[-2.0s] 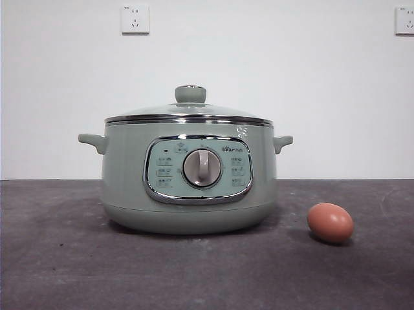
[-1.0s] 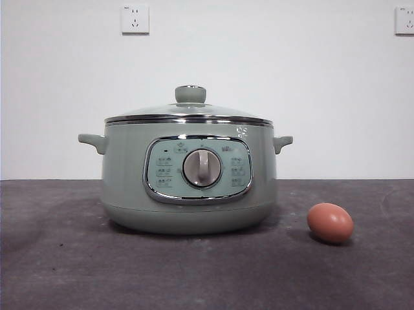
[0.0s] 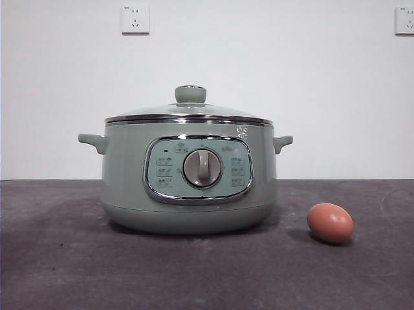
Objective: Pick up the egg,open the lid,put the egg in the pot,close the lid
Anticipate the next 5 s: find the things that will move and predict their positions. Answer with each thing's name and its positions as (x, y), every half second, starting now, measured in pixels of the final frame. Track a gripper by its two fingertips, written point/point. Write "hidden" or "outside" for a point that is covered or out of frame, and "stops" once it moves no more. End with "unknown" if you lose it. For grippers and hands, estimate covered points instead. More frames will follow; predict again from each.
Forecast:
brown egg: (330, 223) (330, 223) (330, 223) (330, 223) (331, 223) (349, 176) (389, 47) (407, 0) (407, 0) (407, 0) (373, 12)
glass pot lid with green knob: (189, 110) (189, 110) (189, 110) (189, 110) (189, 110) (189, 110) (189, 110) (189, 110) (189, 110) (185, 102) (176, 81)
left gripper: outside outside outside outside outside outside (148, 48)/(190, 23) (170, 92)/(211, 79) (172, 102)/(207, 95) (174, 90)/(199, 87) (163, 62)/(191, 59)
right gripper: outside outside (317, 152)/(373, 167) (306, 211)/(363, 215) (315, 227)/(347, 223) (331, 182)/(364, 176) outside outside outside outside outside

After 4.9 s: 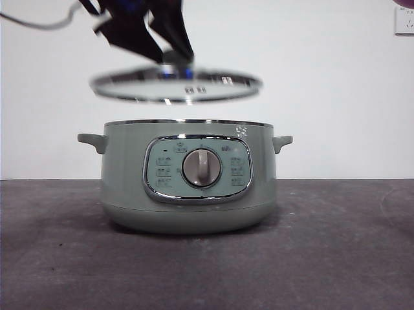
brown egg: (407, 0) (290, 42) hidden hidden hidden hidden hidden hidden hidden hidden hidden
glass pot lid with green knob: (176, 81) hidden hidden hidden (111, 2) (151, 54) (180, 98) (189, 109) stops
left gripper: (163, 62)/(191, 59) outside outside outside outside (153, 46)/(181, 45) (170, 84)/(195, 81) (179, 99)/(204, 95) (179, 101)/(204, 97) (168, 91)/(208, 81) (120, 4)/(162, 0)
right gripper: outside (239, 49)/(268, 61) (209, 112)/(240, 119) (181, 149)/(218, 150) outside outside outside outside outside outside outside

